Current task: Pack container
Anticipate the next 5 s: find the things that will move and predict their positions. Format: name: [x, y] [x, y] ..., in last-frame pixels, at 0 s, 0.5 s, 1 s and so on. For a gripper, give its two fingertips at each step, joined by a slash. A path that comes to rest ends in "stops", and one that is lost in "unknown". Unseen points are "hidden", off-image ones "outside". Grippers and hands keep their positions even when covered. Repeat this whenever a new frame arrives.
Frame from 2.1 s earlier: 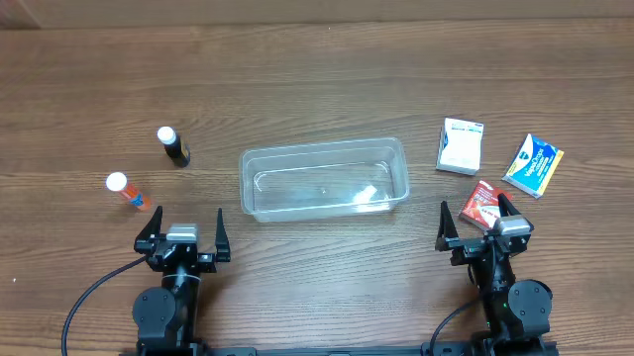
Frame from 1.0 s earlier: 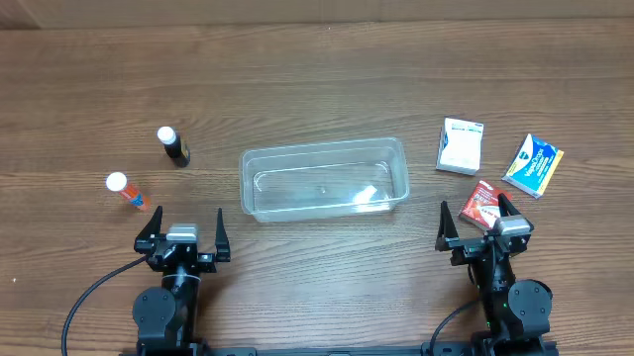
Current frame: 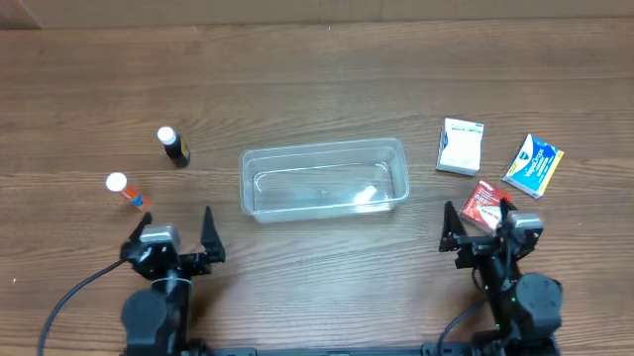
dark bottle with white cap: [174, 147] [174, 147] [174, 147] [174, 147] [174, 149] [214, 165] [274, 182] [263, 174] stops
robot's left gripper: [151, 214]/[206, 209] [151, 173]/[208, 167] [125, 110]/[179, 95] [151, 147]/[190, 134] [161, 139]/[172, 136] [210, 120]/[224, 119] [266, 170]/[278, 170] [253, 163]/[264, 161] [242, 168]/[270, 164] [100, 188]/[153, 154] [99, 197]/[143, 167]
robot's right gripper: [450, 204]/[501, 200] [440, 160]/[493, 164] [436, 171]/[486, 181] stops

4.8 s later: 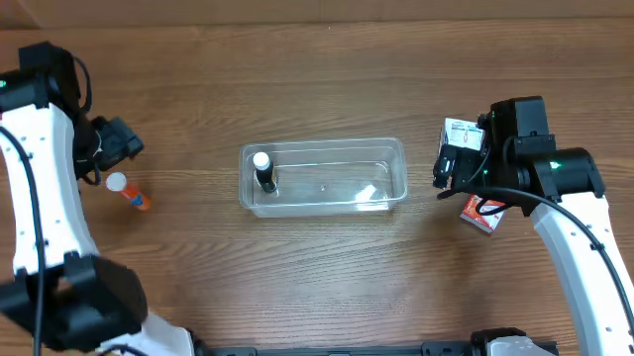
orange tube with white cap: [129, 192] [132, 195] hidden hidden [267, 187] [262, 188] [257, 186] stops
robot's left gripper: [82, 191]/[131, 158] [125, 197]/[144, 186] [150, 167]/[160, 162] [275, 173]/[286, 174] [262, 192]/[272, 192] [253, 167]/[280, 167] [169, 144]/[230, 129] [157, 142]/[218, 124] stops
robot's right gripper: [437, 172]/[488, 183] [437, 173]/[488, 183] [437, 173]/[488, 183] [439, 175]/[490, 185] [439, 175]/[490, 186] [439, 177]/[490, 188] [441, 169]/[492, 180] [453, 130]/[499, 141] [443, 143]/[486, 153] [450, 133]/[495, 142] [452, 148]/[482, 154]

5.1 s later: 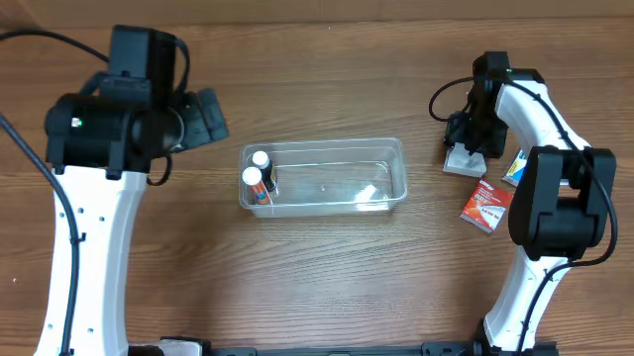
white box: [467, 151] [388, 127] [375, 174] [368, 176] stops
blue and yellow VapoDrops box: [533, 165] [533, 165] [533, 165] [533, 165] [533, 165] [533, 165] [530, 166] [486, 163] [335, 145] [333, 163] [331, 179]
robot's left gripper: [154, 138]/[214, 119] [73, 157]/[126, 120] [74, 160]/[127, 123] [74, 162]/[128, 125] [75, 164]/[129, 127] stops
robot's right gripper: [451, 149]/[480, 155] [374, 132]/[410, 130] [357, 170]/[391, 171] [349, 169]/[390, 168] [538, 86]/[586, 121] [520, 157]/[557, 185] [510, 161]/[546, 188] [504, 127]/[534, 144] [321, 160]/[356, 158] [311, 188]/[345, 189] [329, 157]/[378, 160]

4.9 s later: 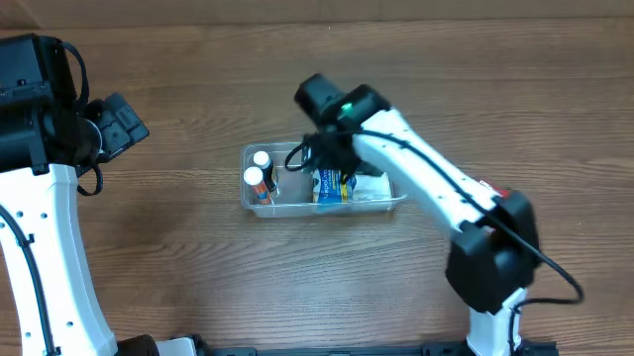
red box: [485, 207] [485, 207] [485, 207] [476, 172] [398, 166] [374, 173] stops
robot's left gripper: [79, 165]/[132, 128] [79, 165]/[132, 128] [79, 165]/[133, 128] [79, 165]/[133, 128] [79, 165]/[133, 128] [80, 165]/[133, 128] [85, 159]/[141, 126] [130, 146]/[185, 134] [152, 215]/[208, 209] [167, 227]/[217, 213] [175, 233]/[222, 217]
robot's right gripper: [319, 166]/[367, 167] [400, 120]/[448, 138] [470, 198]/[508, 226] [476, 206]/[500, 223] [359, 159]/[393, 159] [357, 183]/[389, 183] [368, 100]/[420, 106] [443, 96]/[494, 109] [460, 183]/[512, 193] [459, 223]/[510, 234] [471, 202]/[521, 209]

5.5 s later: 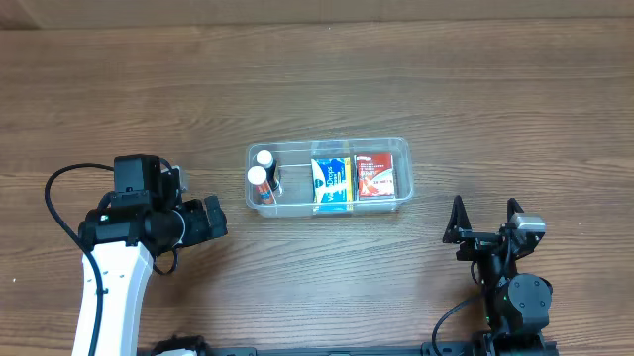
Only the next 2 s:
robot's left gripper: [177, 235]/[223, 220] [177, 235]/[223, 219] [174, 197]/[228, 200] [168, 210]/[222, 211] [167, 210]/[221, 210]

